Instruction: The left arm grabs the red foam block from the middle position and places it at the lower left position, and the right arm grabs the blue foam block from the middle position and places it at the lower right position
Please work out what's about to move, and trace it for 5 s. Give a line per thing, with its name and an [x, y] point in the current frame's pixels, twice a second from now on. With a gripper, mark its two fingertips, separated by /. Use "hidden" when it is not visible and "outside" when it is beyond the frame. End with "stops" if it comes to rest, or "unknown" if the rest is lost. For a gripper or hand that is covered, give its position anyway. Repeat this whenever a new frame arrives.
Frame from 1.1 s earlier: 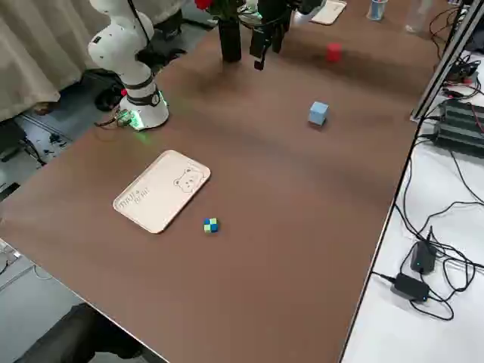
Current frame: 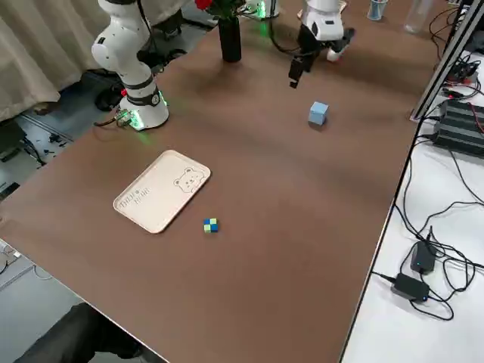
blue foam block: [318, 113] [318, 113] [318, 114] [318, 114] [317, 114] [317, 111] [316, 103] [306, 109] [272, 140] [221, 180] [185, 201]
red foam block: [334, 52] hidden hidden hidden hidden hidden hidden hidden [339, 41] [350, 16] [356, 1]
left gripper: [293, 87]/[308, 71] [304, 100]/[318, 86] [311, 108]/[324, 97] [312, 111]/[323, 100] [312, 113]/[322, 104] [312, 112]/[322, 102] [310, 103]/[322, 93] [299, 110]/[313, 98] [263, 143]/[278, 130] [211, 184]/[228, 172] [175, 206]/[192, 195]
right gripper: outside outside outside outside outside [335, 41]/[350, 45] [330, 46]/[345, 51] [327, 49]/[341, 53] [328, 48]/[340, 52] outside outside

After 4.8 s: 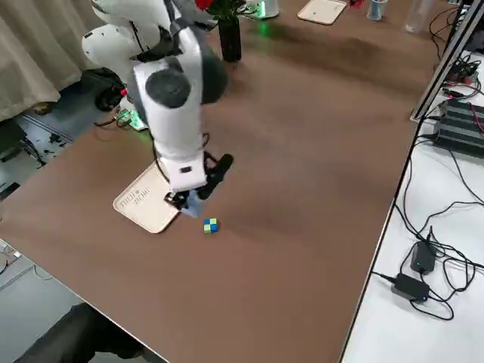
blue foam block: [191, 203] [178, 197] [166, 193] [158, 198] [151, 203] stops
red foam block: [356, 1] hidden hidden hidden [337, 1] stops
left gripper: [180, 209]/[197, 197] [167, 203]/[184, 192] [156, 199]/[172, 189] [149, 205]/[165, 193] [141, 210]/[158, 197] [149, 207]/[169, 191] [178, 191]/[197, 172] [239, 155]/[250, 133] [263, 119]/[273, 97] [274, 88]/[287, 67] [274, 75]/[287, 55]

